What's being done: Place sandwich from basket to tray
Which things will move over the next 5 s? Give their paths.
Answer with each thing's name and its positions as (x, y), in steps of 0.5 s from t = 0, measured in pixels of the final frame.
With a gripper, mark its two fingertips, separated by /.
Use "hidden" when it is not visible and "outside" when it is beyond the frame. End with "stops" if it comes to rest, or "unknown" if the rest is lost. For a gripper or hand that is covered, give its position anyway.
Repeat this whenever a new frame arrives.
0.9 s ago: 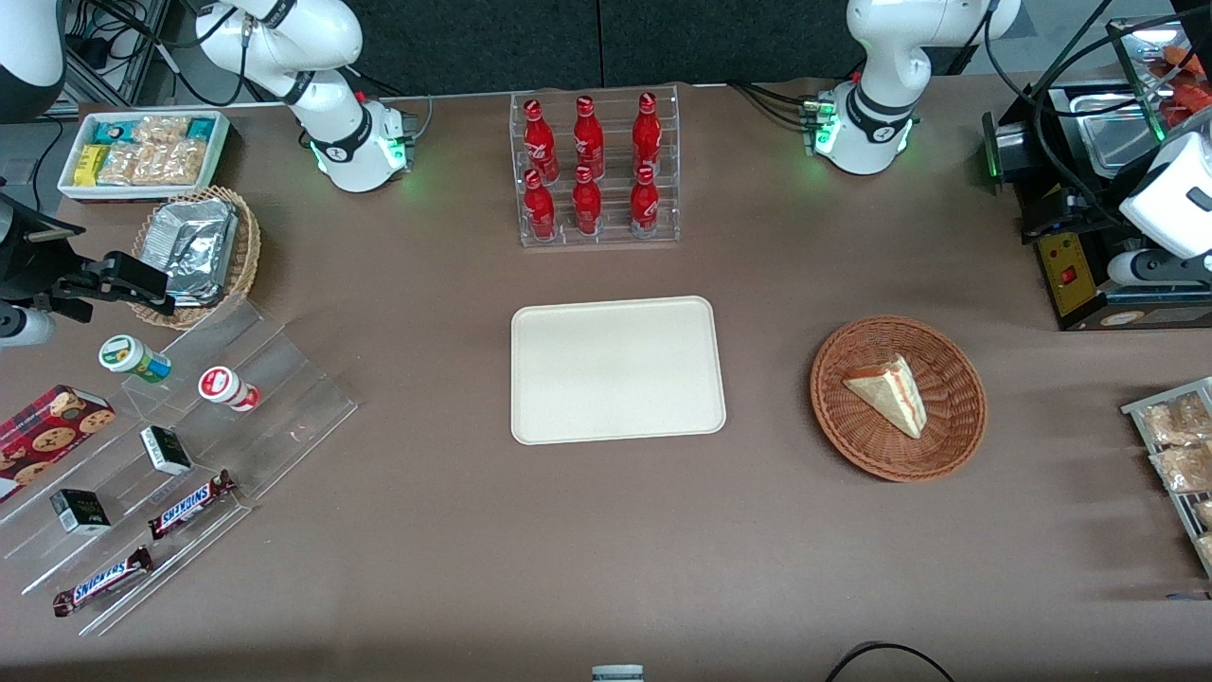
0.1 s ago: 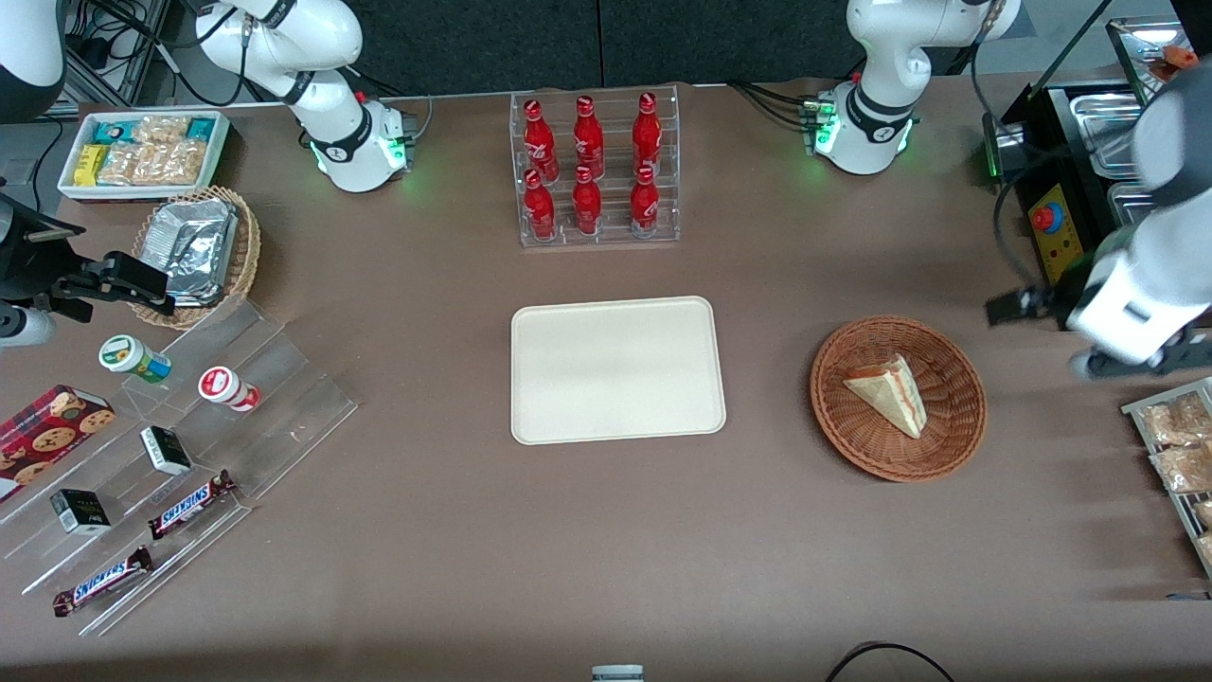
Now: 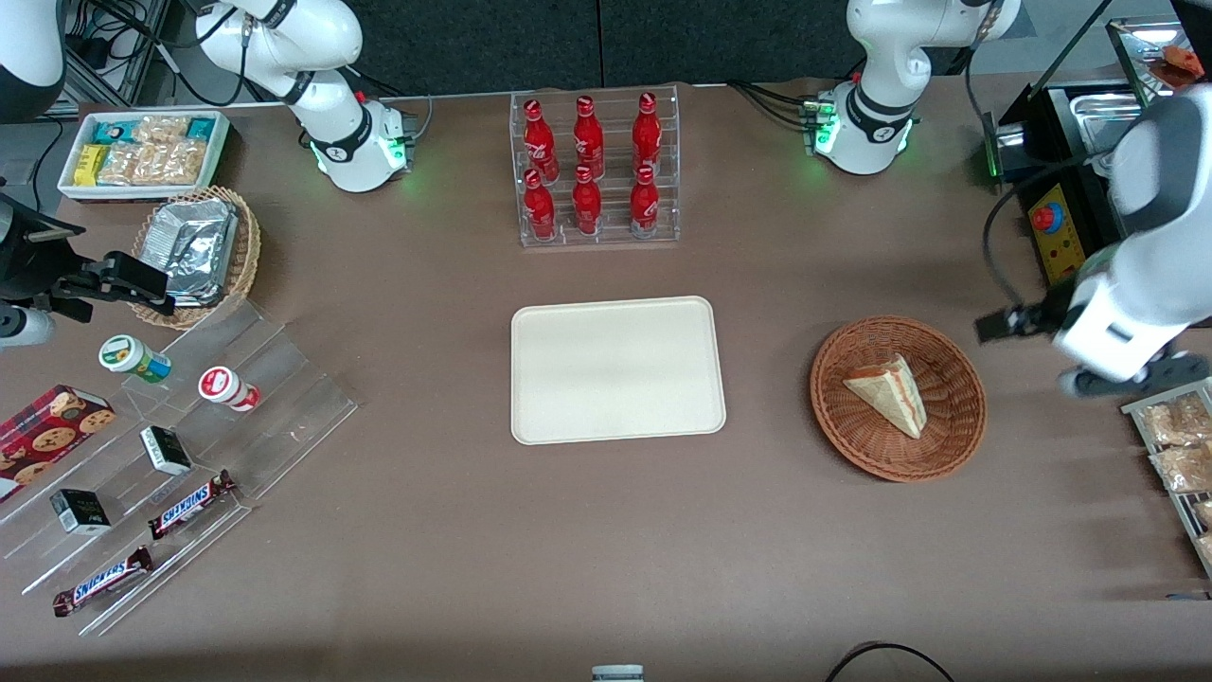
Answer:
triangular sandwich: (890, 394) (890, 394) (890, 394) (890, 394) (890, 394) (890, 394) (896, 378) (857, 359) (754, 351) (671, 363) (628, 375)
gripper: (983, 336)/(1052, 324) (929, 378)/(983, 353) (897, 391)/(937, 359) (887, 390)/(924, 359) (881, 394)/(916, 363) (871, 398)/(892, 377) (888, 373)/(897, 365) (866, 334)/(875, 329) (740, 307)/(750, 304) (652, 329)/(661, 328) (616, 349)/(625, 348)

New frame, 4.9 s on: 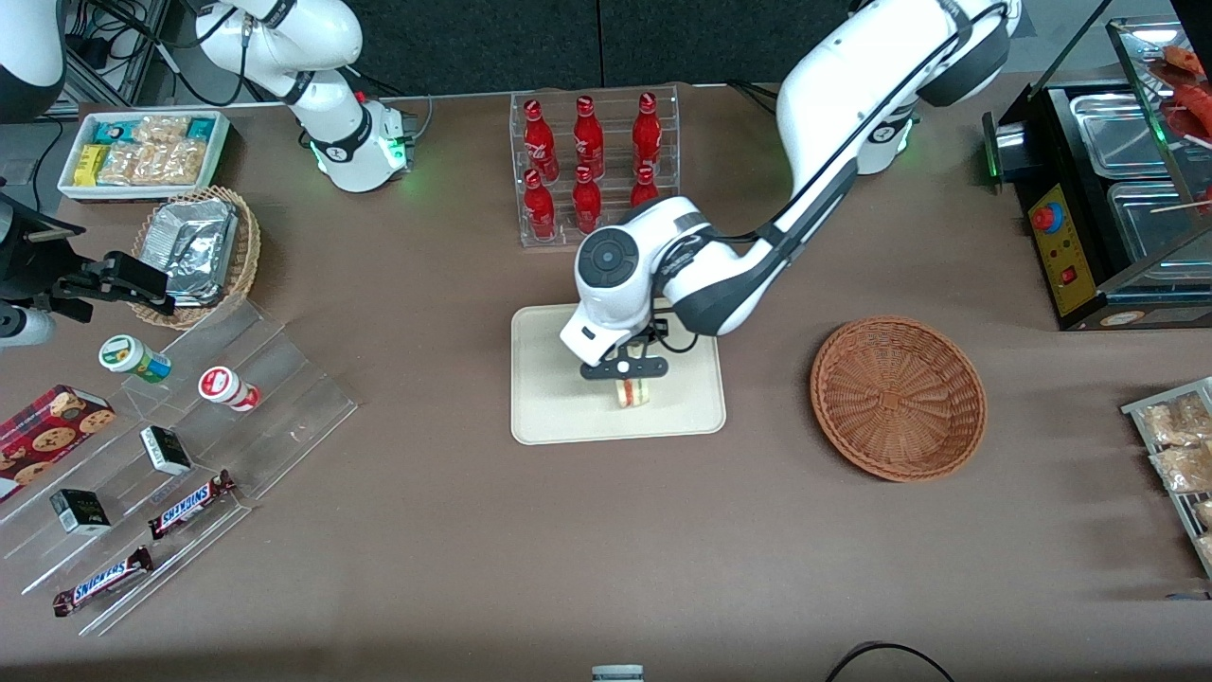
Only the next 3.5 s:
gripper: (623, 348)/(632, 347) (610, 347)/(618, 347) (611, 352)/(619, 352) (595, 355)/(633, 353) (636, 355)/(693, 341) (772, 328)/(837, 301) (880, 317)/(951, 292) (973, 292)/(1053, 277)

